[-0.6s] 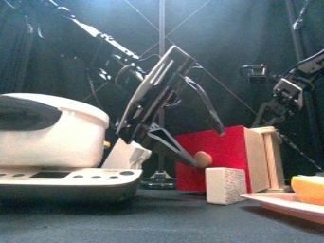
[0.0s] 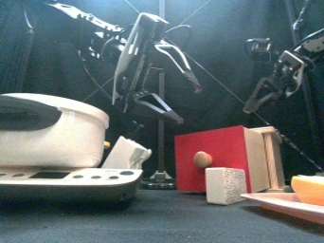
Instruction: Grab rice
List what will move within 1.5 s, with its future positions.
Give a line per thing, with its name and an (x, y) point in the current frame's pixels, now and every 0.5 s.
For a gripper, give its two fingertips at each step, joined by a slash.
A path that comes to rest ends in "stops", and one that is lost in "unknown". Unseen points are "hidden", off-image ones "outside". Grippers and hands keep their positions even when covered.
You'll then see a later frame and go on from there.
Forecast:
left gripper: (199, 92)/(182, 122) (165, 69)/(154, 99) (150, 63)/(146, 88) (140, 61)/(138, 88)
right gripper: (244, 111)/(248, 112) (231, 73)/(235, 75) (213, 96)/(219, 98) (202, 146)/(227, 136)

